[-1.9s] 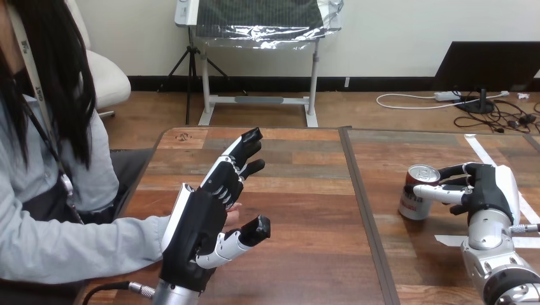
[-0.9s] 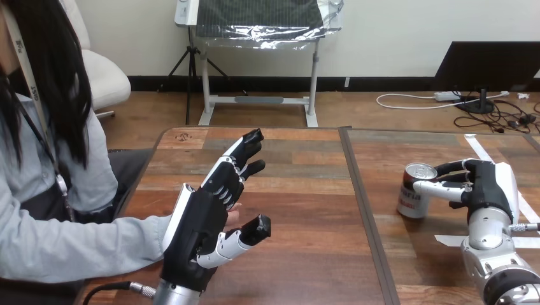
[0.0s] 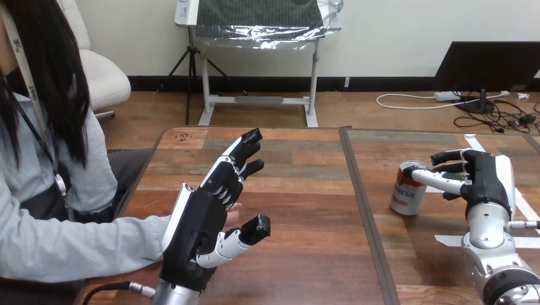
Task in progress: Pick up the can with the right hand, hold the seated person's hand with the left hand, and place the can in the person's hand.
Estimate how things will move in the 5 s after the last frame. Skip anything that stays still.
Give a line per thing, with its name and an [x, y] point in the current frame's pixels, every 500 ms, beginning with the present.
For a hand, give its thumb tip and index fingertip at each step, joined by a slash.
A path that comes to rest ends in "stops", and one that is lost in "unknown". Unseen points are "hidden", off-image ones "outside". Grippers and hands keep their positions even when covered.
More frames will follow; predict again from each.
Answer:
red and white can: [409, 188] [403, 187] [398, 186] stops
right robot hand: [405, 172]/[431, 158] [399, 169]/[425, 156] [394, 169]/[420, 154] [390, 169]/[417, 151] [389, 169]/[420, 146] [385, 171]/[423, 142] [380, 172]/[424, 141] [375, 173]/[421, 145] [372, 177]/[418, 150] [370, 184]/[417, 156] [370, 188]/[415, 159]

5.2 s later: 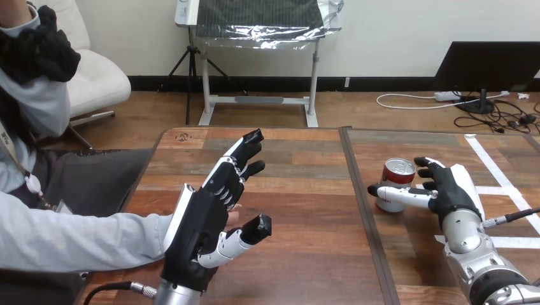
right robot hand: [370, 190]/[414, 160] [370, 191]/[415, 162] [369, 191]/[414, 162] [367, 186]/[412, 157] [364, 177]/[409, 148] [361, 169]/[406, 140] [357, 170]/[402, 140] [353, 174]/[396, 142] [351, 176]/[392, 144] [351, 179]/[390, 146] [354, 189]/[382, 152]
person's left hand: outside outside outside outside outside outside outside outside [7, 3]/[17, 0] [17, 42]/[25, 29] [42, 190]/[57, 208]

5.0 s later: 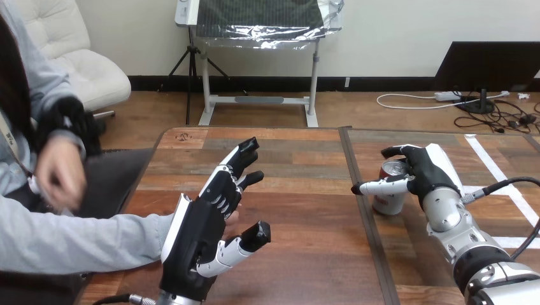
red and white can: [391, 188] [391, 193] [395, 201] stops
right robot hand: [354, 189]/[382, 152] [354, 187]/[376, 161] [356, 185]/[376, 164] [356, 182]/[377, 163] [356, 178]/[376, 158] [355, 175]/[377, 153] [354, 174]/[380, 146] [352, 175]/[383, 144] [353, 182]/[389, 151] [356, 191]/[395, 160] [359, 192]/[399, 162]
person's left hand: [42, 190]/[57, 208] [85, 216]/[100, 223] outside outside outside outside outside outside outside outside outside

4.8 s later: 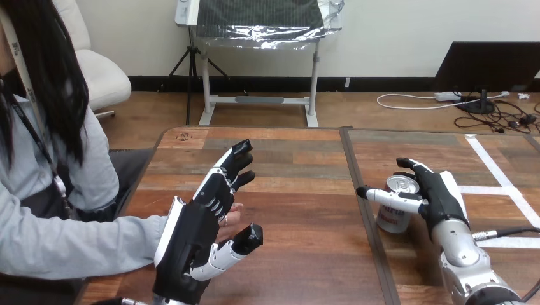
left robot hand: [257, 232]/[249, 143] [256, 232]/[248, 143] [255, 233]/[247, 144] [252, 233]/[246, 144] [252, 234]/[246, 145] [251, 234]/[246, 145] stops
right robot hand: [358, 191]/[397, 161] [361, 193]/[401, 163] [364, 194]/[402, 164] [364, 197]/[402, 165] [363, 198]/[402, 166] [364, 198]/[401, 167] [366, 196]/[399, 170] [369, 195]/[396, 172] [371, 193]/[396, 174] stops

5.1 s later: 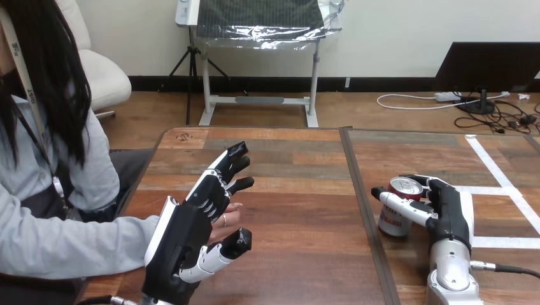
red and white can: [401, 206] [401, 206] [395, 208] [387, 209] [379, 211] [371, 211] [366, 212] [365, 213] stops
left robot hand: [247, 236]/[244, 145] [247, 236]/[243, 145] [248, 232]/[241, 143] [250, 228]/[232, 137] [247, 219]/[215, 129] [234, 210]/[191, 122] [222, 205]/[175, 119] [220, 203]/[173, 117] [219, 202]/[175, 118] [222, 202]/[178, 118] [224, 202]/[182, 117]
right robot hand: [373, 191]/[398, 178] [373, 191]/[398, 178] [367, 192]/[392, 176] [359, 191]/[383, 174] [350, 192]/[371, 174] [340, 194]/[362, 174] [336, 195]/[357, 175] stops
person's right hand: [242, 205]/[239, 213] [242, 205]/[239, 213] [242, 204]/[238, 212] [242, 203]/[237, 211] [241, 202]/[236, 211] [242, 203]/[237, 212] [243, 204]/[237, 214] [244, 206]/[238, 215] [245, 209]/[239, 219] [250, 214]/[243, 224] [254, 218]/[246, 227]

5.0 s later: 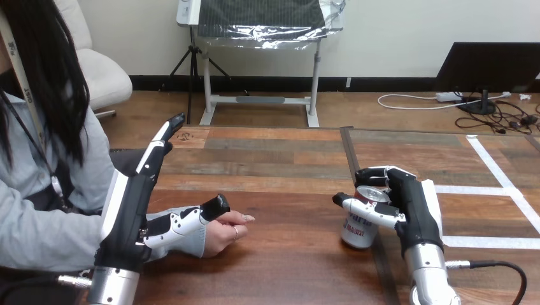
right robot hand: [335, 198]/[355, 175] [330, 191]/[350, 167] [325, 189]/[345, 163] [321, 196]/[341, 169] [316, 208]/[336, 179] [313, 211]/[337, 167] [319, 215]/[347, 171] [324, 218]/[356, 175] [330, 221]/[364, 179] [336, 220]/[368, 180] [339, 220]/[370, 181]

